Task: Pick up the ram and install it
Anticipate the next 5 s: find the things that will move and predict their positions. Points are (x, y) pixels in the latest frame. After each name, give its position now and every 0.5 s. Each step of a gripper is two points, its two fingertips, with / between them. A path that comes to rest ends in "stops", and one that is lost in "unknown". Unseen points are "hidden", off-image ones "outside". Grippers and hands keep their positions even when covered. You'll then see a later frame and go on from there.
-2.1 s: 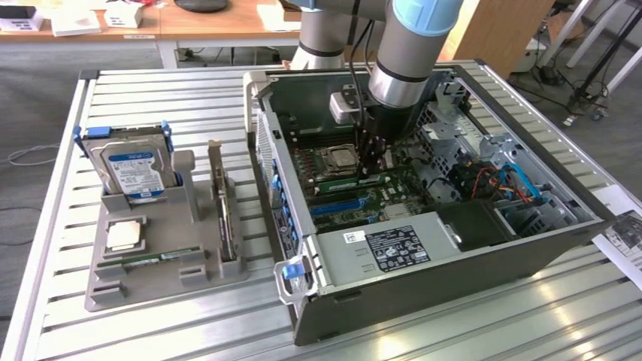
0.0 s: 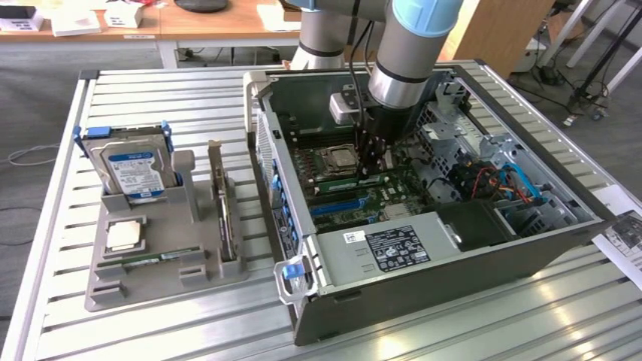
black robot gripper: (363, 182)/(361, 178) (363, 182)/(361, 178) (363, 182)/(361, 178) (363, 182)/(361, 178) (363, 182)/(361, 178) (364, 178)/(362, 174) (364, 174)/(362, 170) (365, 170)/(363, 166) stops

